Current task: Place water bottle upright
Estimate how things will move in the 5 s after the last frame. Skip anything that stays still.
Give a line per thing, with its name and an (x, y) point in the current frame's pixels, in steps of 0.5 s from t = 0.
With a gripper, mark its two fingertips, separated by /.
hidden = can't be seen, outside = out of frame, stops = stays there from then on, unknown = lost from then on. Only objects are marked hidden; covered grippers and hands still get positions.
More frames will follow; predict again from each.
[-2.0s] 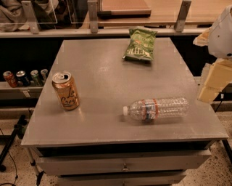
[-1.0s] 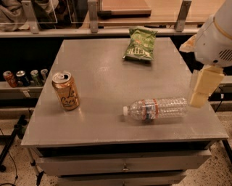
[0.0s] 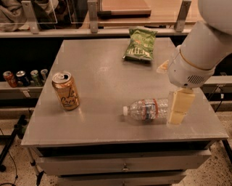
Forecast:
clear plastic water bottle: (157, 109) (157, 109) (157, 109) (157, 108) (157, 106) (158, 103) (159, 97) (161, 85) (162, 75) (162, 67) (160, 67)
robot gripper with yellow fingers: (173, 126)/(158, 70) (165, 130)/(152, 76) (158, 134)/(146, 81) (152, 134)/(143, 86) (151, 125)/(145, 93) (150, 116)/(147, 95) (150, 108)/(148, 86) (150, 96)/(148, 76) (150, 84)/(149, 65) (151, 74)/(150, 57) (149, 72)/(149, 56)

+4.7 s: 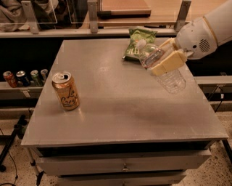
clear plastic water bottle: (161, 67) (159, 67) (157, 65) (154, 63) (151, 64) (147, 67) (144, 69) (143, 70) (143, 70) (143, 70) (145, 70)
robot gripper with yellow fingers: (151, 73)/(150, 57) (148, 72)/(149, 56) (145, 70)/(147, 55) (143, 67)/(146, 52) (140, 67)/(144, 53) (138, 69)/(142, 56) (135, 71)/(140, 58) (134, 71)/(140, 59) (134, 71)/(140, 59) (134, 74)/(141, 58) (134, 81)/(145, 53)

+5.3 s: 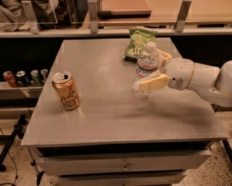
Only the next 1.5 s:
robot gripper with yellow fingers: (134, 86)/(148, 49) (140, 87)/(152, 51) (146, 88)/(156, 53) (150, 89)/(159, 55)

